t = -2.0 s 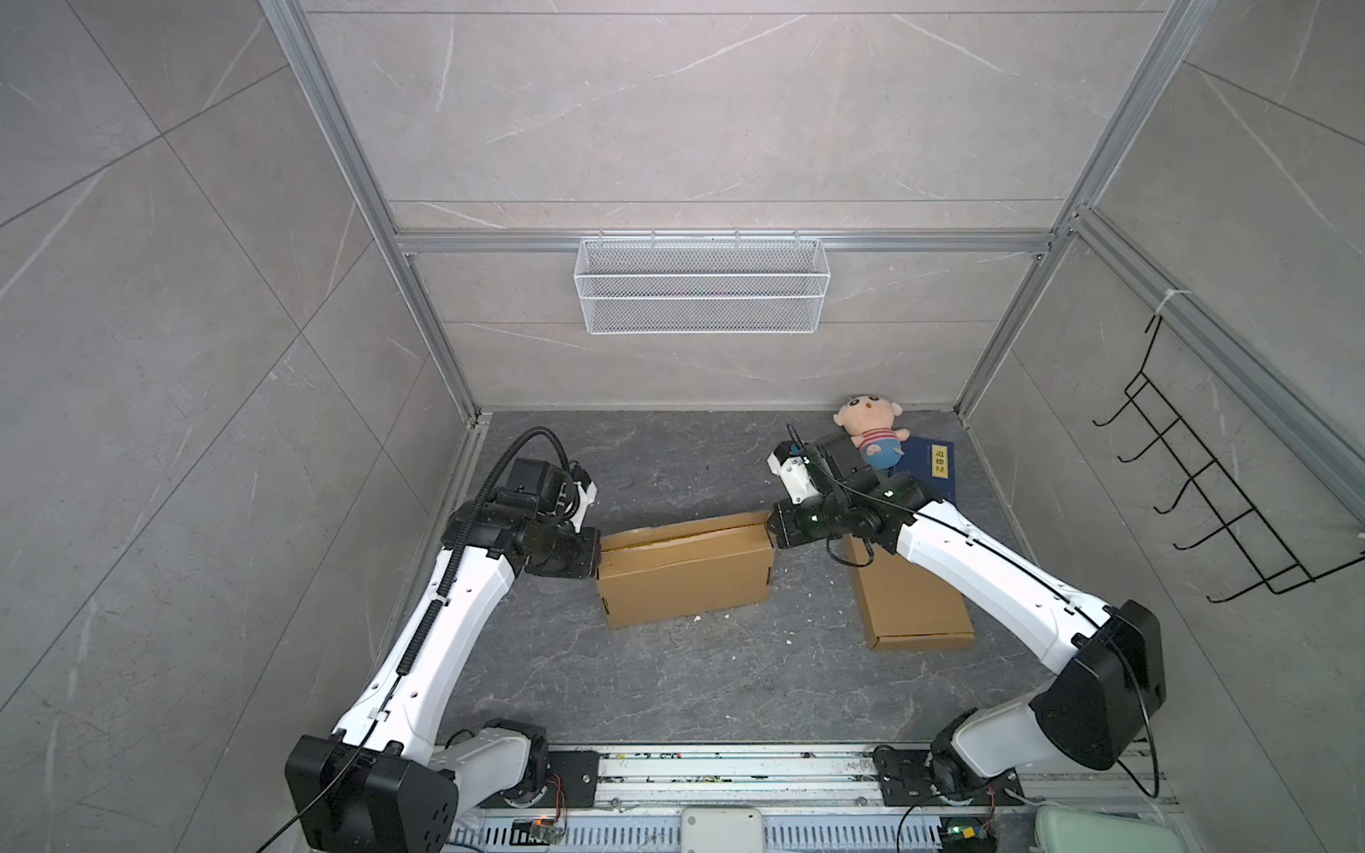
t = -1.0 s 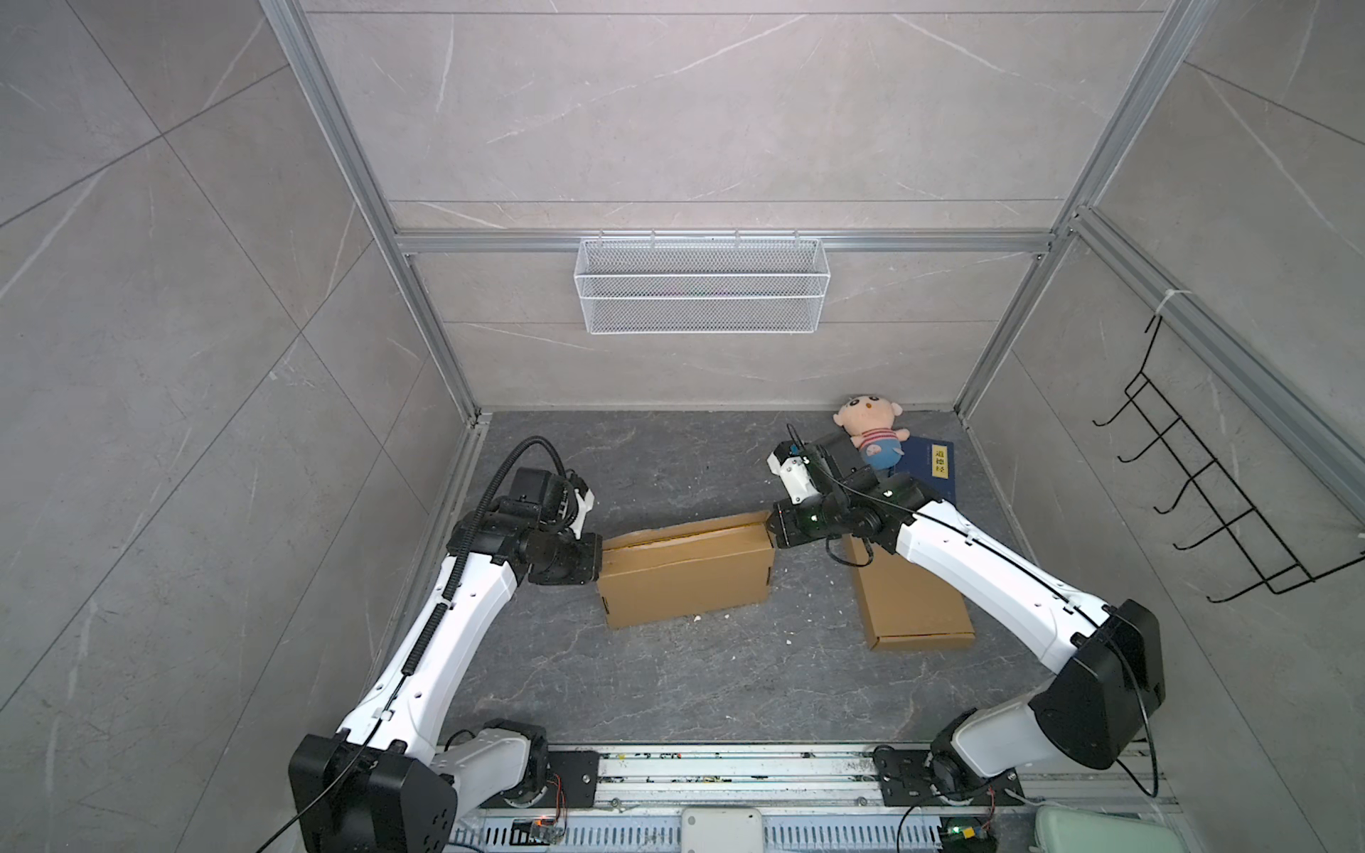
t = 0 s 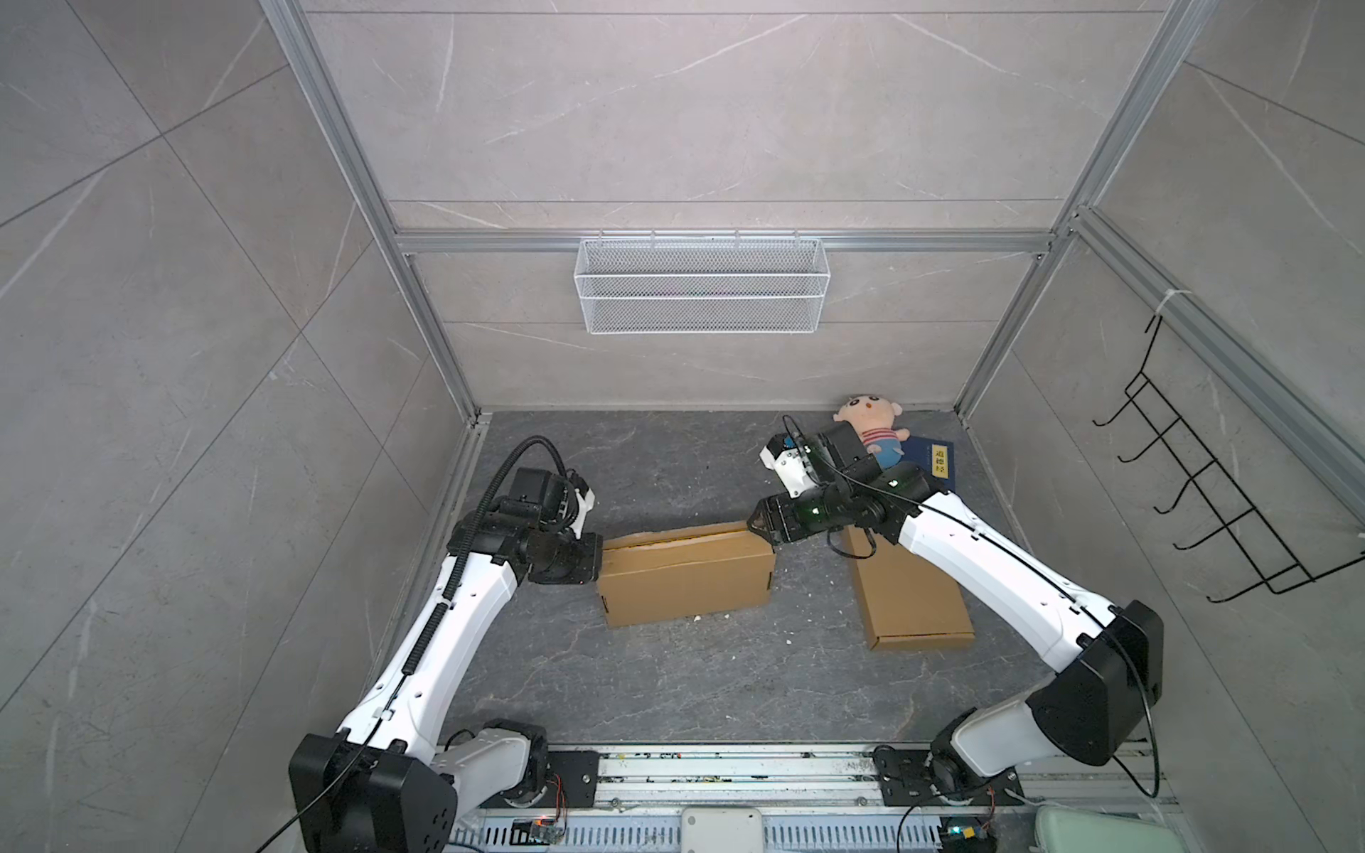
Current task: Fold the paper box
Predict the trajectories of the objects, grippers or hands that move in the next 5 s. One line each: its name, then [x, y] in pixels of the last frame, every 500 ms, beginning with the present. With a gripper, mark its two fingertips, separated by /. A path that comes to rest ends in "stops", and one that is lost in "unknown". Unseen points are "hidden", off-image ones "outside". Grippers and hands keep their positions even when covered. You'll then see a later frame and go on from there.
robot's left gripper: [598, 568]/[600, 568] [598, 568]/[600, 568] [598, 568]/[600, 568] [599, 566]/[601, 566] [599, 566]/[601, 566] [599, 565]/[601, 565] [599, 566]/[604, 566] [592, 553]/[614, 552] [588, 537]/[605, 523] [596, 539]/[609, 527] [595, 547]/[609, 535]
robot's right gripper: [749, 526]/[779, 517] [762, 511]/[791, 487] [698, 541]/[712, 494] [694, 562]/[698, 510] [690, 563]/[692, 514] [685, 562]/[686, 520] stops

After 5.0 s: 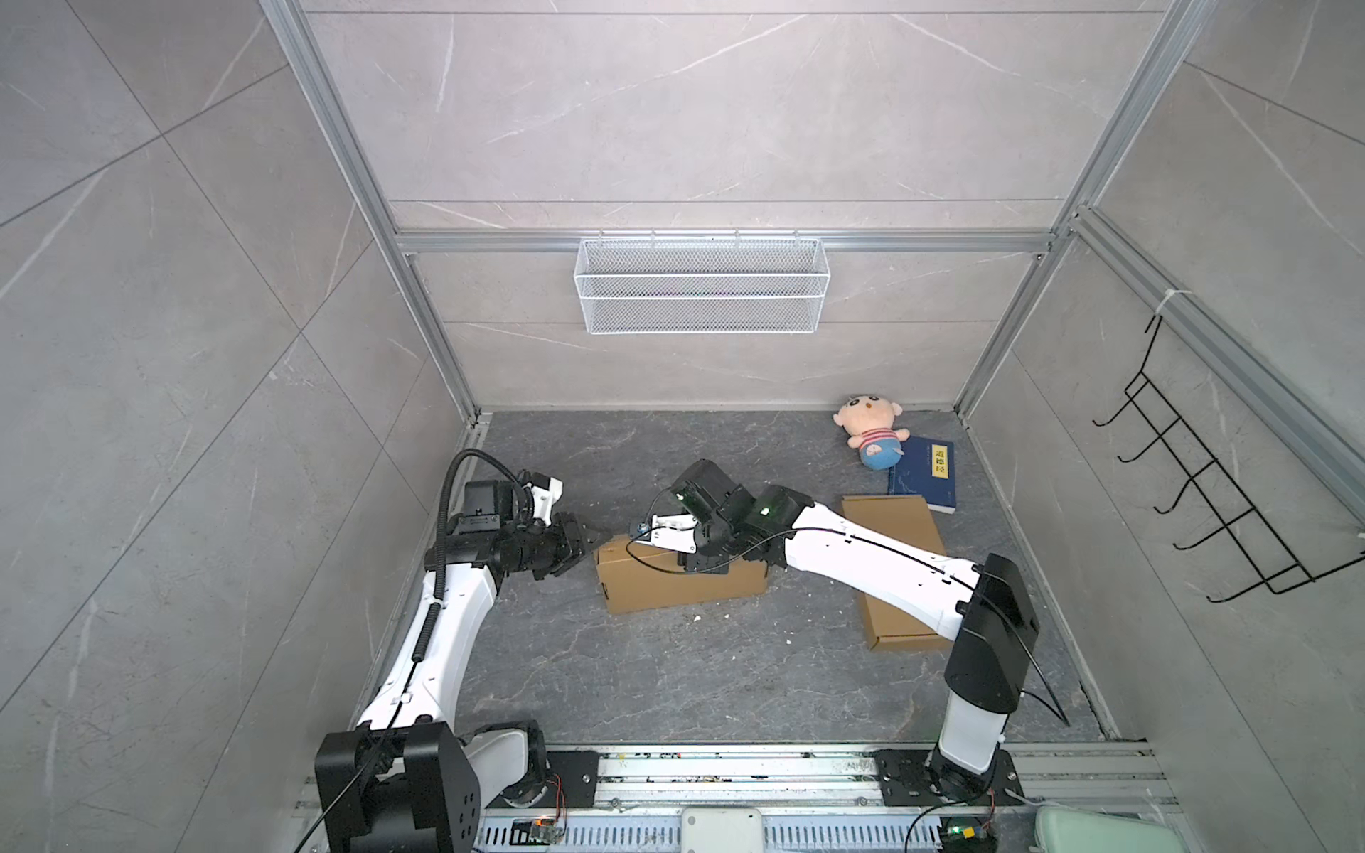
robot's left gripper: [595, 547]/[609, 535] [593, 556]/[604, 547] [595, 560]/[603, 553] [596, 559]/[602, 553] [594, 558]/[602, 551] [595, 557]/[602, 551] [595, 558]/[602, 552] [595, 558]/[602, 552] [596, 558]/[602, 553] [596, 562]/[602, 556] [597, 579]/[607, 570]
robot's right gripper: [682, 554]/[684, 528] [682, 555]/[685, 529] [683, 556]/[685, 529] [684, 556]/[685, 529] [681, 560]/[687, 523] [662, 509]/[679, 498] [674, 542]/[690, 533] [744, 502]/[765, 497] [760, 520]/[776, 517] [758, 524]/[774, 521] [765, 554]/[780, 552]

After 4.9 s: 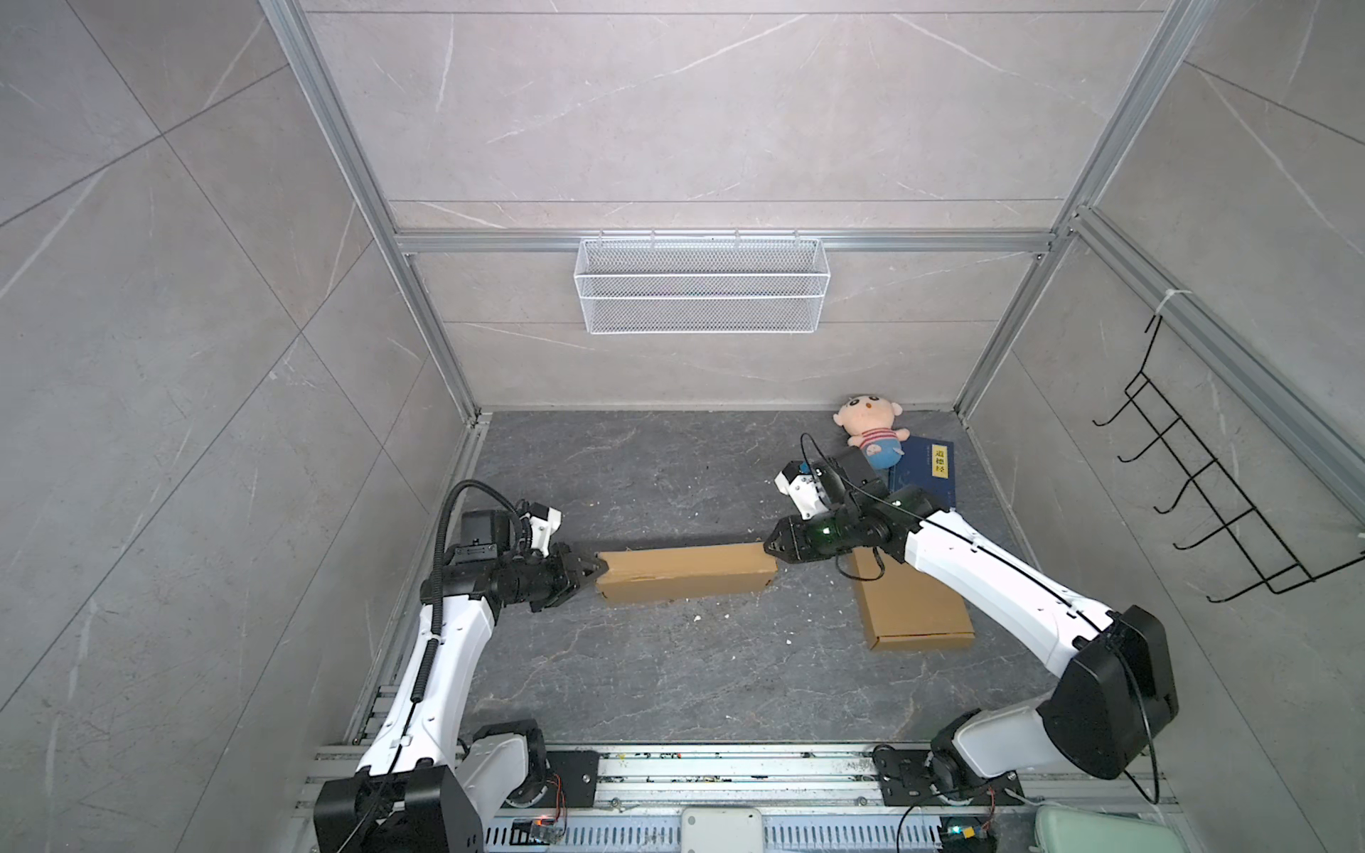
brown cardboard box: [685, 569] [685, 574] [681, 576] [682, 589] [674, 591] [698, 566] [715, 567] [731, 572] [746, 577] [763, 581] [772, 582]
robot's left gripper: [597, 577]/[607, 569] [596, 586]/[610, 573] [592, 592]/[612, 574] [590, 598]/[615, 577] [595, 611]/[623, 589] [646, 626]/[678, 611] [644, 576]/[679, 563] [646, 536]/[678, 524] [696, 579]/[727, 570] [725, 593]/[756, 582] [692, 560]/[734, 557]
robot's right gripper: [765, 550]/[780, 549] [764, 557]/[779, 556] [753, 564]/[775, 563] [755, 585]/[781, 585] [732, 614]/[763, 619] [746, 530]/[776, 535] [760, 529]/[795, 536] [736, 549]/[768, 562] [756, 555]/[787, 563] [776, 552]/[806, 558] [814, 508]/[854, 512]

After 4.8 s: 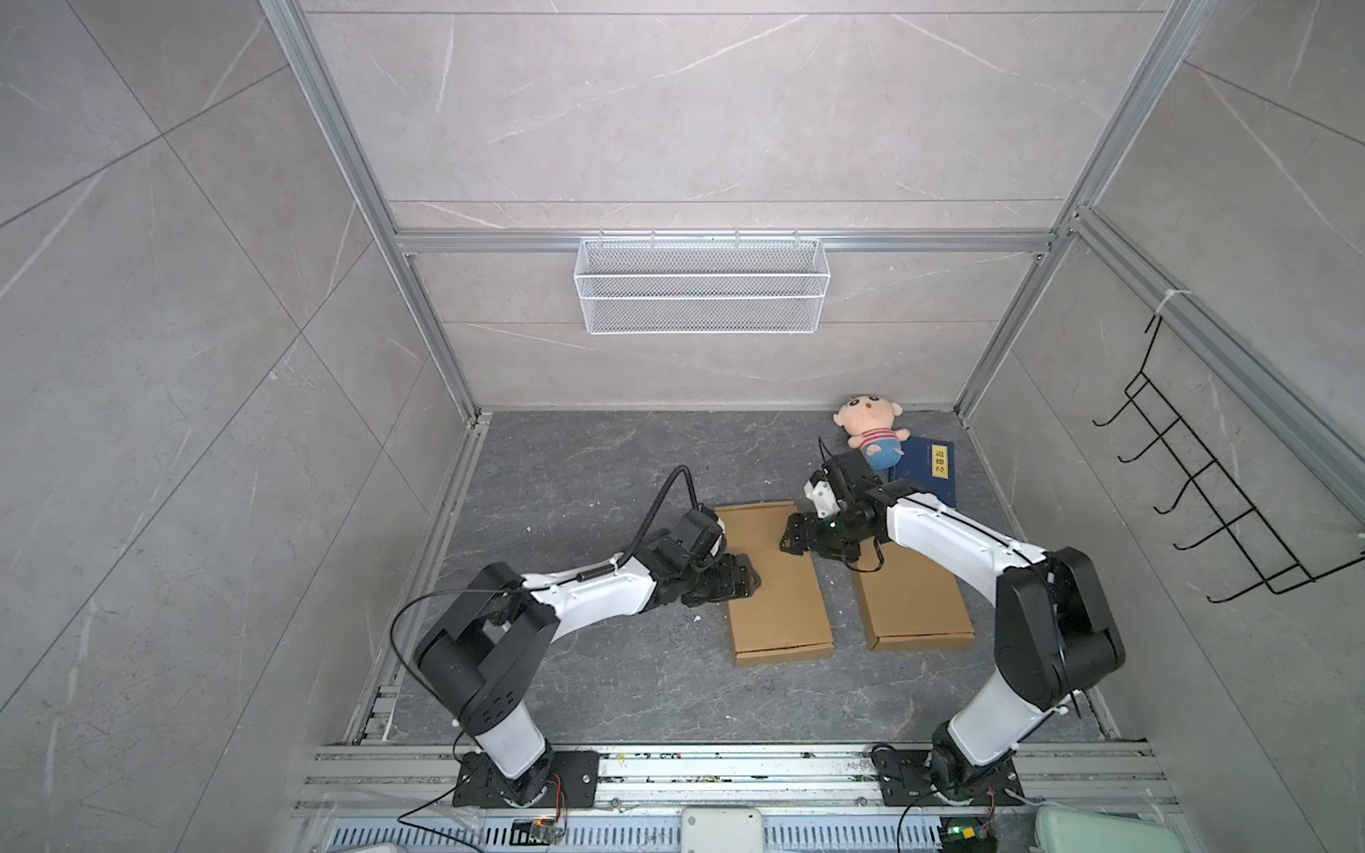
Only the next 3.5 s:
robot's left gripper: [722, 590]/[758, 581] [592, 526]/[647, 532] [490, 572]/[543, 557] [506, 549]/[556, 539] stops
robot's right gripper: [782, 547]/[818, 552] [872, 492]/[928, 494] [882, 528]/[933, 535] [868, 529]/[917, 534] stops

